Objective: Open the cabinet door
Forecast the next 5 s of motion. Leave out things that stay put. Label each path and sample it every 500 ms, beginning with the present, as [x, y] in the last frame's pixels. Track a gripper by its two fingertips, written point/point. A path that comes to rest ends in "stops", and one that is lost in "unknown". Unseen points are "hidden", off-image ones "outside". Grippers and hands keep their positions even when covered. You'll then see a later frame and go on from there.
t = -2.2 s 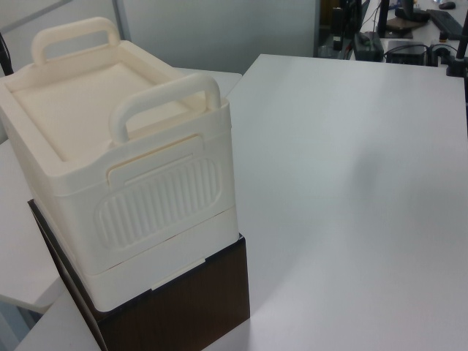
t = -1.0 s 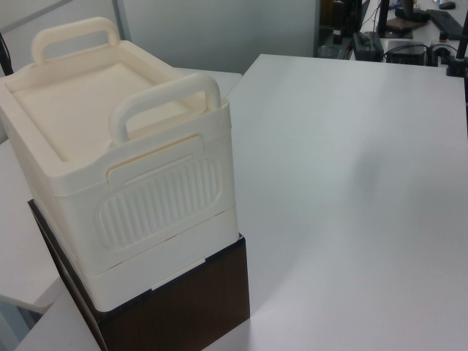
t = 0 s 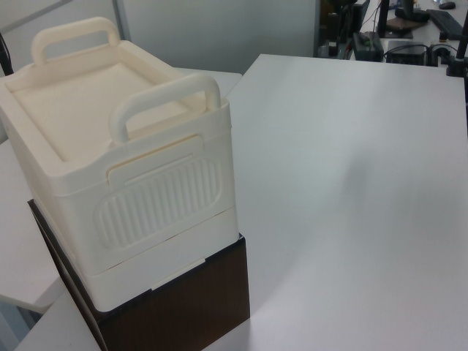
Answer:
gripper: [344, 44]/[334, 56] [317, 64]/[317, 78] [282, 78]/[289, 95] [269, 86]/[285, 107] [247, 115]/[268, 142] [227, 144]/[243, 172] [221, 150]/[234, 175] [223, 162]/[229, 175] [225, 166]/[227, 170] [231, 163]/[233, 168] [261, 168]/[267, 178]

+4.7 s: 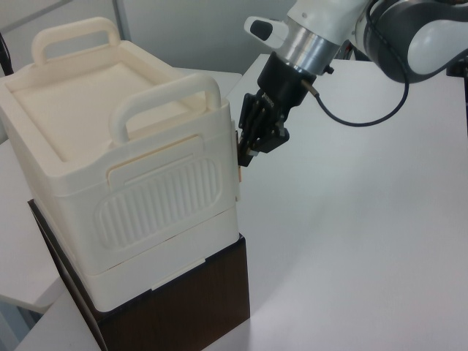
cream plastic cabinet door: [185, 135] [187, 133] [189, 132] [190, 131] [191, 131] [192, 131] [193, 130] [193, 130] [200, 124] [203, 108] [190, 92]
gripper: [238, 160]/[240, 165] [276, 169]/[287, 185] [321, 102]/[330, 120] [336, 54]/[337, 69] [300, 62]/[302, 75] [279, 87]/[277, 104] [270, 95]/[261, 113] [256, 112]/[244, 134] [249, 90]/[235, 113] [260, 62]/[243, 84] [293, 23]/[278, 42]

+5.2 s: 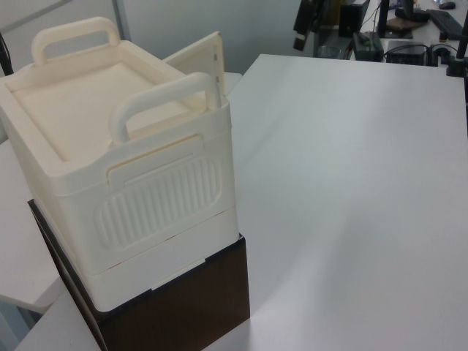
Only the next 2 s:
cream plastic cabinet door: [181, 88] [191, 91] stops
gripper: [314, 33]/[299, 50] [337, 53]/[323, 68] [337, 68]/[326, 83] [340, 59]/[328, 72] [356, 30]/[341, 41]

